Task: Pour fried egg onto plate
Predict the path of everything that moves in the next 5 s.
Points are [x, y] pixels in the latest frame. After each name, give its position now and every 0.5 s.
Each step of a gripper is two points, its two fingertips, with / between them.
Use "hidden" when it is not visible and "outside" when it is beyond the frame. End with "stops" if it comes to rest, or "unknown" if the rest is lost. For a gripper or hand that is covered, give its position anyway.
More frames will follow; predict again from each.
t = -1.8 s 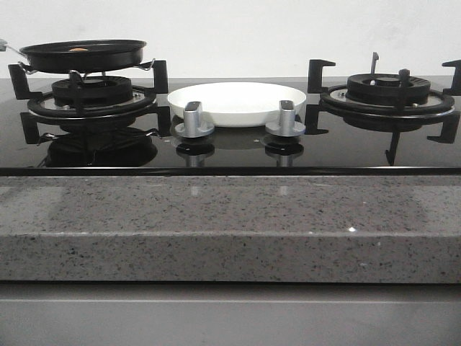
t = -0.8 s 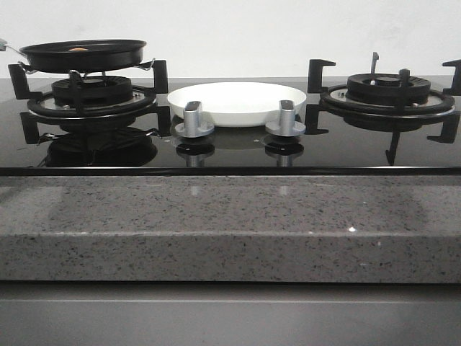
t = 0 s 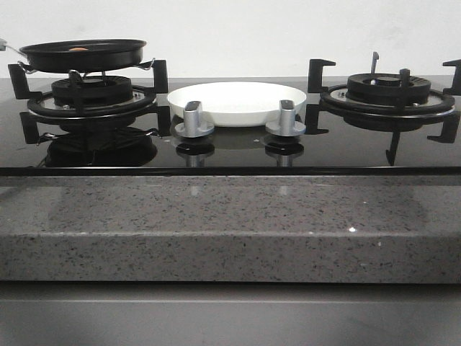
white plate: [236, 104] [236, 104] [236, 104] [236, 104] [236, 104] [236, 104] [235, 105] [238, 59] [232, 20] [226, 59] [233, 92]
robot's right gripper: outside outside outside [346, 25]/[376, 31] [314, 73]/[335, 79] [292, 91]/[311, 98] [299, 94]/[303, 95] [297, 69]/[299, 69] outside [319, 67]/[321, 68] [318, 71]/[320, 71]

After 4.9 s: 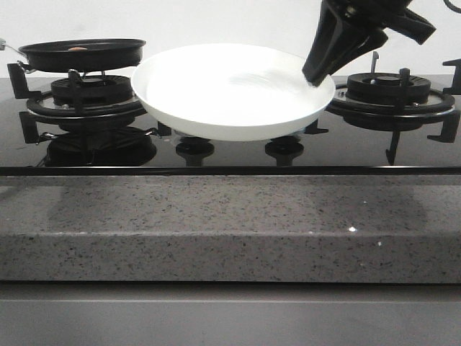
black frying pan: [82, 55] [82, 55] [82, 55] [82, 55] [82, 55] [82, 55] [82, 55] [84, 49] [88, 33] [93, 6] [122, 2]
fried egg: [79, 52] [79, 52] [79, 52] [79, 52] [79, 52] [79, 52] [79, 52] [82, 46] [89, 30] [96, 4] [134, 2]

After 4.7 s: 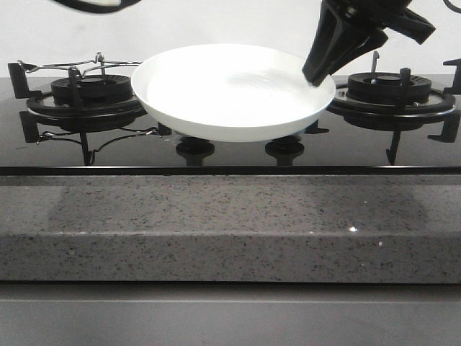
white plate: [233, 92] [233, 92] [233, 92] [234, 96] [235, 101] stops
black frying pan: [97, 3] [138, 2] [180, 1] [205, 1] hidden hidden [80, 42] [84, 55] stops
fried egg: [101, 1] [156, 2] [211, 2] [234, 44] [220, 109] stops

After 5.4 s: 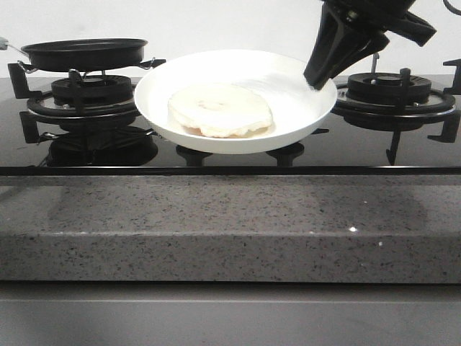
white plate: [236, 102] [224, 57] [220, 47] [229, 91] [231, 100] stops
fried egg: [220, 110] [207, 61] [203, 47] [211, 89] [213, 99] stops
robot's right gripper: [320, 74]/[321, 74] [317, 64]/[319, 65] [301, 27]/[302, 28] [297, 80]/[300, 81] [301, 40]/[322, 48] outside outside outside outside stops

